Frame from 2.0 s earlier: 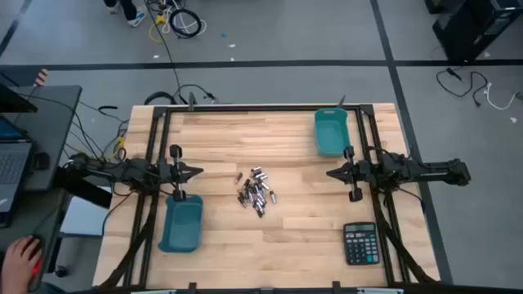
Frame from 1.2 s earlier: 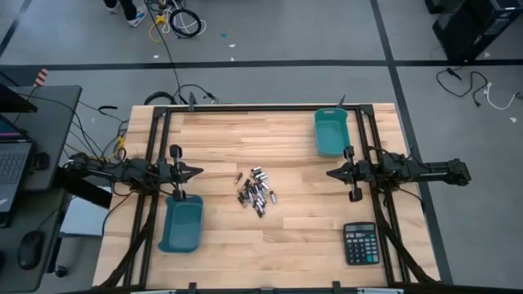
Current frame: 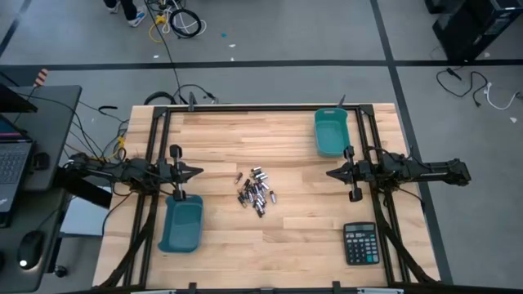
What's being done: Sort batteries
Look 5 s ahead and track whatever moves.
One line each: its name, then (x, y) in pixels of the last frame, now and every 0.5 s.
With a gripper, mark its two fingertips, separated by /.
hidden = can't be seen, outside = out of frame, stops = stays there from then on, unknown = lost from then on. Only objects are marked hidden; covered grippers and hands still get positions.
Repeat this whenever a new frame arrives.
robot's left gripper: (203, 171)/(203, 171) (201, 168)/(201, 169) (197, 164)/(197, 164) (189, 152)/(189, 152) (191, 154)/(191, 154) (214, 151)/(214, 151) (223, 159)/(223, 159) (214, 151)/(214, 152) (216, 162)/(216, 162) (219, 170)/(219, 170) (216, 164)/(216, 164)
robot's right gripper: (327, 174)/(327, 174) (327, 174)/(327, 174) (327, 173)/(327, 173) (336, 164)/(336, 164) (337, 150)/(337, 150) (324, 144)/(324, 144) (296, 142)/(296, 142) (277, 139)/(277, 139) (272, 139)/(272, 139) (265, 135)/(265, 135) (248, 140)/(248, 140)

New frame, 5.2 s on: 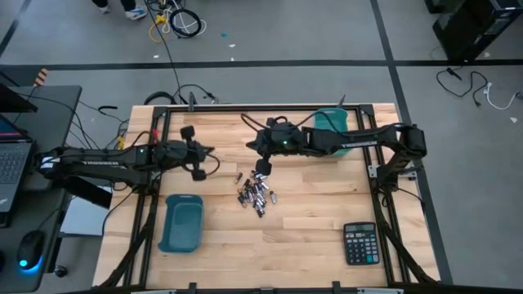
silver and black battery: (273, 197) (273, 197) (273, 197) (273, 197) (273, 197) (273, 197) (273, 197) (273, 197) (273, 197) (276, 198) (283, 200)
robot's left gripper: (214, 148)/(214, 148) (211, 137)/(212, 137) (213, 142)/(213, 142) (215, 157)/(215, 157) stops
robot's right gripper: (247, 145)/(247, 145) (247, 154)/(247, 153) (251, 161)/(252, 158) (255, 168)/(255, 164) (255, 171)/(255, 168) (254, 176)/(254, 172) stops

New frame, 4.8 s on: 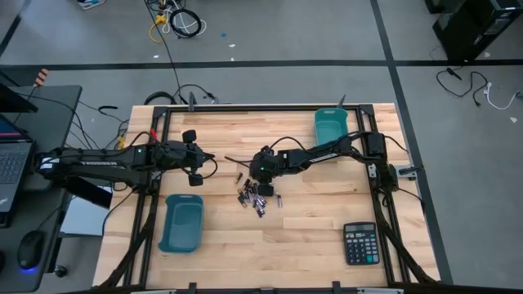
silver and black battery: (279, 201) (288, 200) (297, 199) (307, 198) (316, 197) (325, 196) (335, 195) (346, 193) (357, 192) (366, 191) (369, 190)
silver and black battery: hidden hidden hidden hidden (257, 157) (257, 154) (258, 149) (259, 145) (260, 140) (260, 136) (261, 133)

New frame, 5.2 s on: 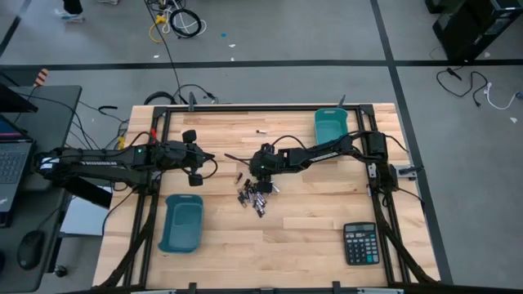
robot's right gripper: (254, 173)/(255, 166) (256, 171)/(257, 166) (257, 170)/(258, 165) (257, 170)/(258, 166) (257, 169)/(257, 167) (257, 169)/(257, 167) (257, 165)/(257, 163) (274, 142)/(275, 141) (316, 124)/(318, 123) (334, 125)/(336, 124) (330, 133)/(332, 133)

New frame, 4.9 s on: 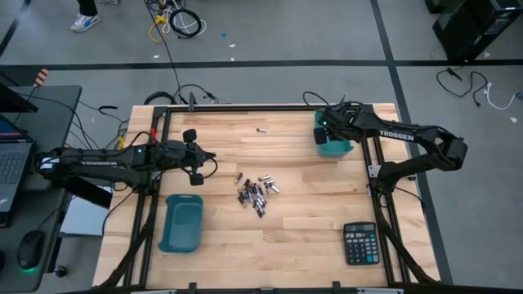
robot's left gripper: (216, 155)/(216, 155) (215, 156)/(215, 156) (215, 156)/(215, 156) (215, 156)/(215, 156) (215, 156)/(215, 156) (215, 155)/(215, 156) (219, 157)/(219, 157) (232, 165)/(232, 165) (234, 170)/(235, 172) (237, 173)/(239, 179) (234, 172)/(237, 180)
robot's right gripper: (331, 133)/(333, 132) (331, 134)/(333, 134) (331, 134)/(333, 134) (329, 134)/(333, 134) (325, 129)/(329, 129) (304, 120)/(308, 118) (275, 125)/(278, 122) (276, 130)/(278, 127) (275, 134)/(277, 130) stops

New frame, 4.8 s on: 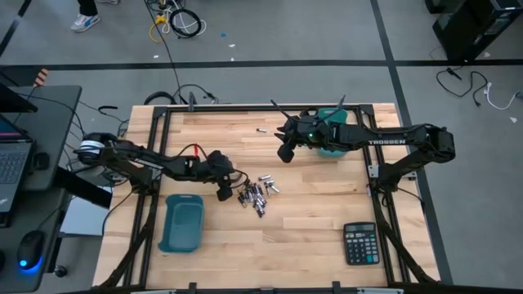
gray and black battery: (239, 178) (239, 178) (242, 168) (245, 158) (247, 146) (249, 136) hidden hidden hidden hidden hidden
robot's left gripper: (235, 173)/(237, 181) (234, 174)/(237, 182) (235, 173)/(237, 182) (237, 160)/(239, 169) (222, 138)/(226, 147) (202, 125)/(207, 134) stops
robot's right gripper: (275, 134)/(277, 130) (275, 135)/(278, 131) (275, 135)/(278, 131) (267, 139)/(269, 136) (254, 127)/(255, 126) (247, 135)/(248, 132) (249, 126)/(253, 122) (249, 119)/(253, 116) (256, 106)/(257, 105) (256, 105)/(256, 105) (255, 110)/(255, 110)

